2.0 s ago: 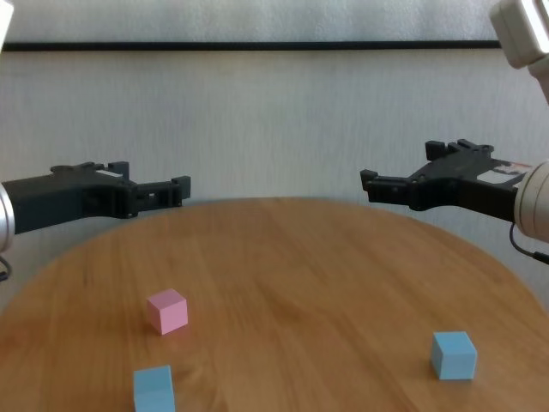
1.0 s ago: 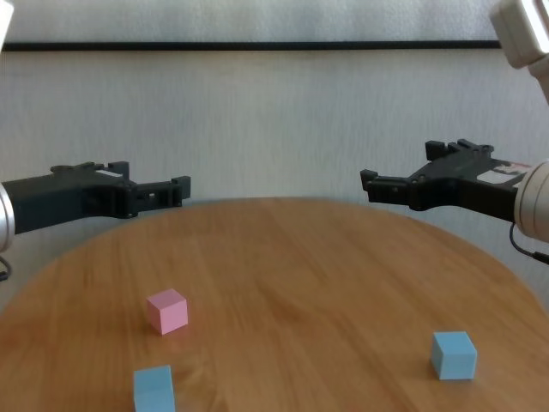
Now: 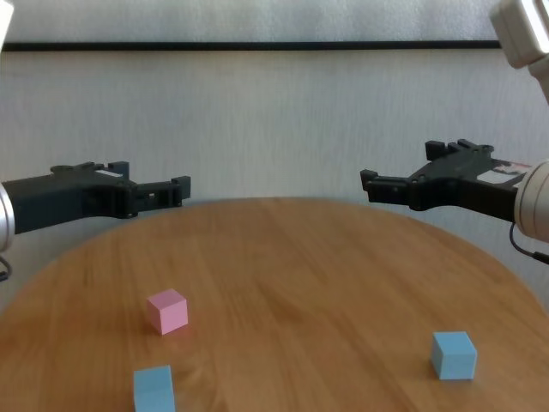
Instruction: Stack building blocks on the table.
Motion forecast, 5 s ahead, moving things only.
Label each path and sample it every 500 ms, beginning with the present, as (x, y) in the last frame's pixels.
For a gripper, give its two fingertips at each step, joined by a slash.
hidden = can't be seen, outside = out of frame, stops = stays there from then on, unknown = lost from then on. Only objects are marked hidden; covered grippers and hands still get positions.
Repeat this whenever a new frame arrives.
robot's left gripper: (129, 160)/(185, 173) (129, 160)/(185, 173) (129, 160)/(185, 173) (129, 160)/(185, 173) (129, 160)/(185, 173) (129, 162)/(183, 177) (137, 191)/(183, 210) (146, 230)/(186, 264) (163, 265)/(196, 309) (158, 290)/(188, 334) (151, 309)/(178, 355)

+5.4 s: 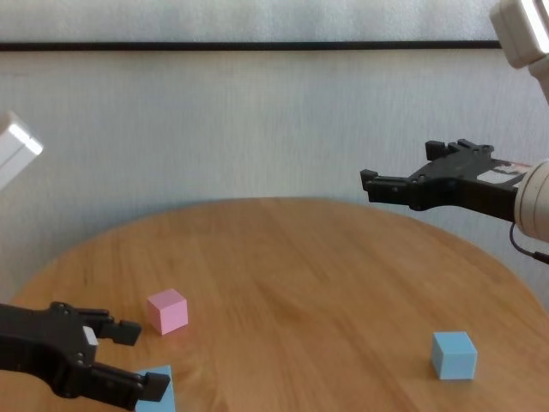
light blue cube: (154, 393) (154, 393) (154, 393) (154, 393) (154, 393) (154, 393) (154, 393) (167, 382) (197, 355) (228, 327) (248, 332)
robot's left gripper: (149, 320)/(175, 368) (150, 324)/(176, 370) (154, 335)/(179, 381) (157, 346)/(179, 392) (157, 347)/(179, 395) (157, 346)/(179, 393) (160, 351)/(178, 389) (162, 355)/(174, 379) (181, 334)/(191, 351) (233, 304)/(245, 321) (275, 304)/(288, 322)

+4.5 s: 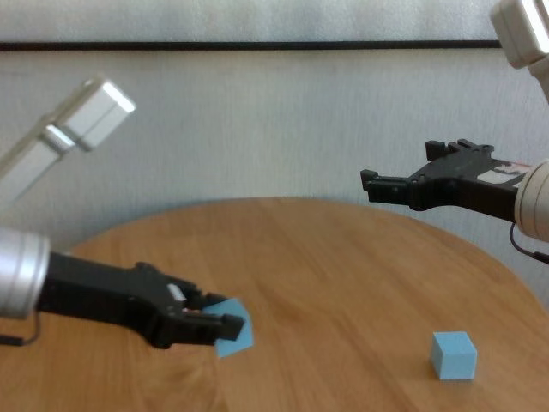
light blue cube: (228, 327) (248, 332) (269, 337) (285, 342) (290, 350) (311, 382) stops
robot's left gripper: (233, 304)/(245, 321) (275, 304)/(288, 322) (290, 311)/(303, 329) (290, 312)/(303, 331) (288, 308)/(306, 334) (274, 284)/(304, 322) (210, 193)/(254, 224) (139, 126)/(193, 151) stops
robot's right gripper: (358, 176)/(417, 153) (358, 176)/(417, 152) (358, 176)/(417, 153) (358, 176)/(417, 153) (358, 176)/(417, 152) (358, 176)/(417, 153) (358, 176)/(417, 153) (357, 176)/(416, 152) (344, 180)/(403, 157) (358, 228)/(417, 203) (409, 303)/(469, 276)

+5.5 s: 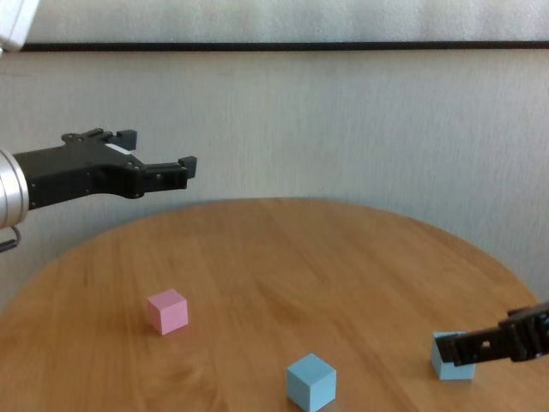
robot's right gripper: (426, 348)/(493, 326) (430, 365)/(502, 349) (435, 359)/(509, 346) (430, 359)/(505, 348) (423, 357)/(497, 347) (413, 352)/(484, 343) (405, 352)/(475, 344) (400, 351)/(470, 343) (404, 351)/(468, 344) (413, 350)/(459, 346) (423, 349)/(452, 346)

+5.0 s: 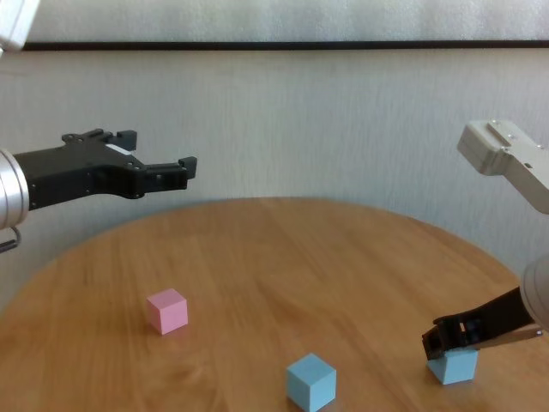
light blue cube: (452, 359) (432, 348) (393, 321) (343, 297) (314, 316) (308, 332) (308, 342) (310, 347) (312, 353) (311, 354) (311, 358)
robot's right gripper: (423, 349)/(452, 346) (410, 341)/(435, 337) (357, 303)/(379, 297) (313, 287)/(333, 278) (287, 310)/(307, 299) (281, 331)/(301, 319) (283, 342)/(303, 329) (284, 348)/(303, 335) (285, 351)/(305, 338) (285, 352)/(304, 339) (280, 354)/(307, 336)

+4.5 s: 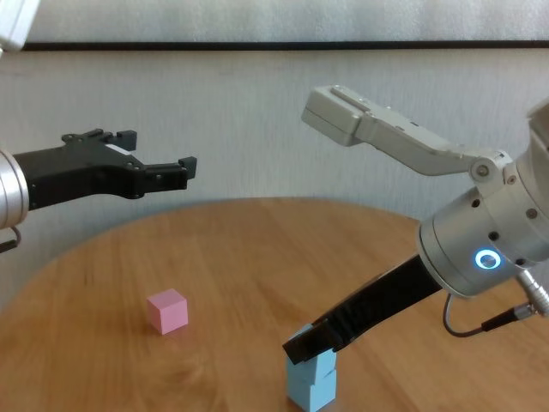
robot's left gripper: (138, 127)/(192, 152) (138, 127)/(192, 152) (138, 127)/(192, 152) (138, 127)/(192, 152) (138, 127)/(192, 152) (136, 128)/(191, 153) (131, 143)/(182, 165) (136, 173)/(180, 194) (143, 210)/(186, 230) (170, 229)/(211, 256) (163, 243)/(203, 271)
robot's right gripper: (285, 352)/(304, 339) (280, 354)/(307, 336) (276, 352)/(319, 323) (294, 296)/(346, 261) (323, 223)/(378, 187) (338, 207)/(393, 169) stops

